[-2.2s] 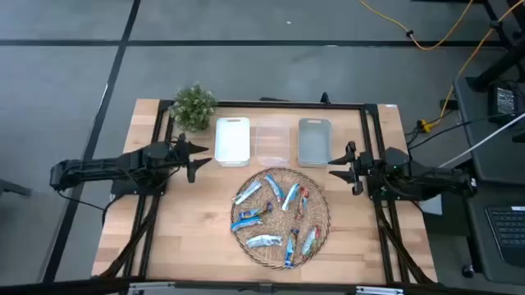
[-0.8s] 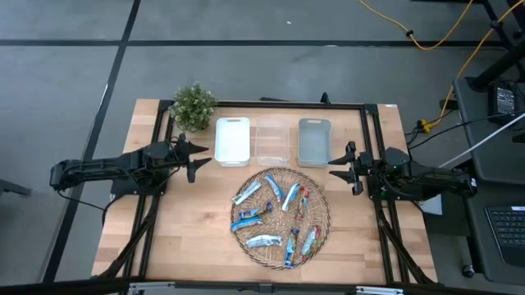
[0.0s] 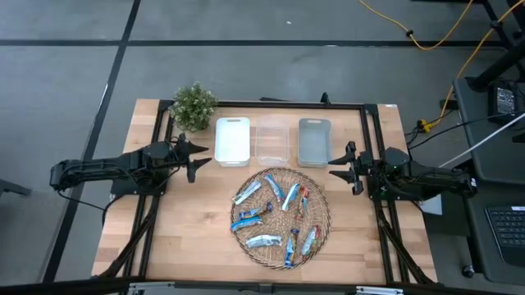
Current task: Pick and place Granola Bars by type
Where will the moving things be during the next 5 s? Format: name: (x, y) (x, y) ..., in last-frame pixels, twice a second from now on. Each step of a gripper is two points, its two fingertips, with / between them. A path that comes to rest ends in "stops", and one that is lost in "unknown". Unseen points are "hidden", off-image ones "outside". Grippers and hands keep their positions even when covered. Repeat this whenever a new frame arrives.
robot's left gripper: (210, 150)/(212, 159) (210, 148)/(213, 157) (198, 125)/(197, 134) (220, 101)/(221, 113) (255, 158)/(256, 167) (242, 174)/(247, 186) (243, 185)/(250, 199) (244, 185)/(250, 199) (244, 193)/(248, 199) (252, 191)/(253, 192) (255, 128)/(256, 129)

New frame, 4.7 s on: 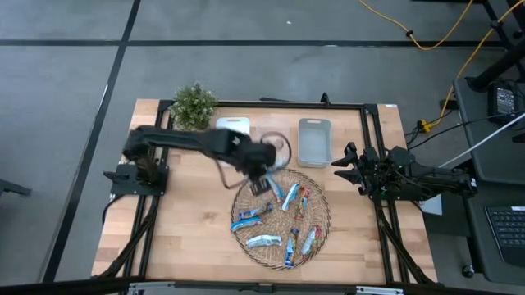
light blue granola bar: hidden hidden hidden (230, 95) hidden hidden (230, 147) stops
robot's left gripper: (264, 171)/(265, 172) (242, 119)/(243, 120) (224, 90)/(226, 91) (231, 116)/(231, 117) (232, 144)/(234, 145) (236, 136)/(244, 143) (263, 136)/(265, 149) (273, 141)/(274, 156) (278, 157)/(276, 171) (272, 182)/(264, 193) (281, 179)/(273, 189)

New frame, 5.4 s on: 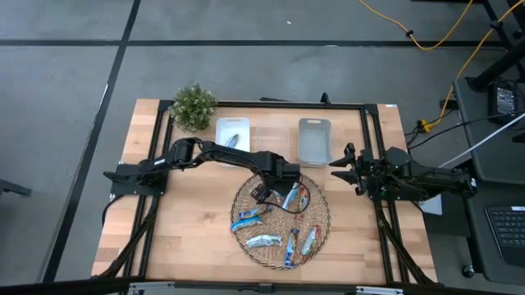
bright blue granola bar: (274, 188) (275, 186) hidden hidden (282, 69) hidden hidden (268, 145) stops
robot's left gripper: (277, 181)/(270, 190) (271, 184)/(270, 185) (280, 165)/(279, 166) (278, 117)/(278, 118) (279, 77)/(280, 78) (282, 124)/(282, 125) (274, 130)/(275, 132) (271, 129)/(277, 137) (273, 142)/(276, 154) (276, 166)/(278, 179) (290, 182)/(293, 193)

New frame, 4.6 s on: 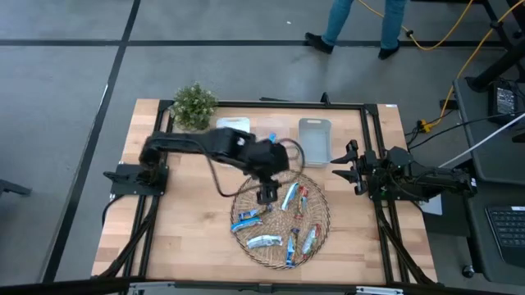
light blue and brown granola bar: (290, 197) hidden hidden hidden hidden hidden (258, 124) hidden hidden hidden (240, 147)
robot's left gripper: (279, 173)/(281, 186) (290, 184)/(293, 195) (288, 189)/(292, 199) (289, 193)/(294, 202) (289, 195)/(291, 199) (290, 175)/(291, 177) (260, 128)/(261, 129) (245, 86)/(246, 86) (230, 110)/(231, 110) (233, 135)/(234, 135) (231, 135)/(240, 140)

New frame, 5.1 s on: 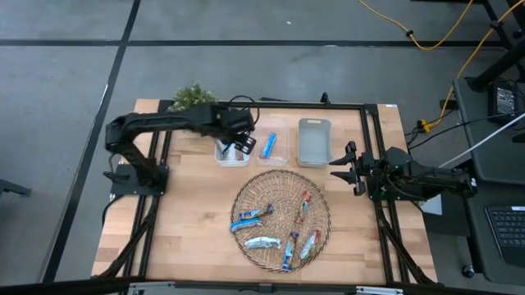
dark blue granola bar: (256, 213) (256, 213) (256, 213) (256, 213) (256, 213) (255, 214) (257, 208) (266, 157) (295, 135) (311, 135) (311, 137)
robot's left gripper: (233, 137)/(243, 142) (238, 166)/(245, 174) (252, 189)/(257, 199) (260, 197)/(264, 206) (257, 206)/(262, 217) (256, 209)/(259, 217) (260, 209)/(261, 209) (270, 158)/(270, 158) (295, 137)/(295, 138) (314, 139)/(314, 139) (311, 143)/(311, 143)
robot's right gripper: (331, 172)/(329, 164) (331, 172)/(329, 164) (331, 172)/(329, 164) (331, 172)/(329, 164) (331, 172)/(329, 164) (331, 172)/(329, 164) (331, 172)/(329, 164) (335, 169)/(333, 161) (344, 163)/(341, 155) (333, 150)/(331, 142) (311, 145)/(310, 134)

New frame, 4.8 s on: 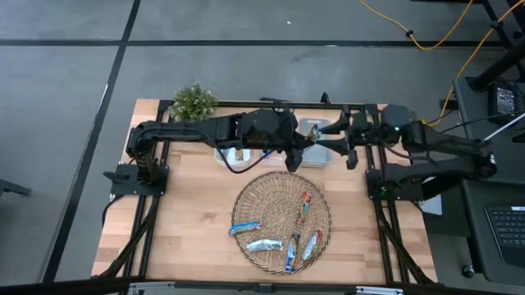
robot's left gripper: (313, 141)/(313, 141) (309, 144)/(309, 144) (309, 143)/(309, 144) (310, 145)/(311, 146) (277, 150)/(281, 160) (268, 141)/(274, 153) (271, 144)/(277, 155) stops
robot's right gripper: (316, 142)/(316, 133) (311, 145)/(309, 130) (307, 143)/(306, 134) (307, 140)/(306, 137) (311, 142)/(311, 139) (326, 128)/(328, 125) (320, 136)/(322, 134) (313, 136)/(317, 131) (315, 171)/(312, 162) (340, 192)/(334, 184) (325, 216)/(319, 208)

